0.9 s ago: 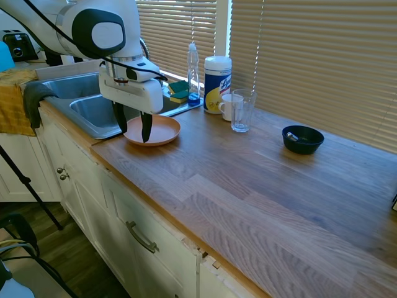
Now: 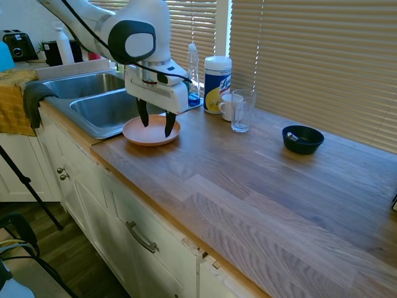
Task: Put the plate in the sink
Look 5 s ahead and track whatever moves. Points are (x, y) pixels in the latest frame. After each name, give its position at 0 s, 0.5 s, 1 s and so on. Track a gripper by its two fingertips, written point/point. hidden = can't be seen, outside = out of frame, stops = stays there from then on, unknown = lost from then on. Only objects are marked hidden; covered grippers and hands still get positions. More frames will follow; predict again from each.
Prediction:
orange plate: (151, 130) (151, 130) (151, 130) (151, 130) (148, 129) (146, 128) (146, 128) (141, 107) (134, 90) (124, 92) (114, 104)
gripper: (167, 134)/(147, 125) (180, 135)/(160, 124) (178, 138)/(159, 126) (176, 138)/(157, 127) (173, 138)/(160, 130) (171, 138)/(167, 136) (171, 135)/(171, 135) (173, 119)/(173, 119) (159, 95)/(159, 95) (143, 92)/(143, 92) (134, 102)/(134, 102)

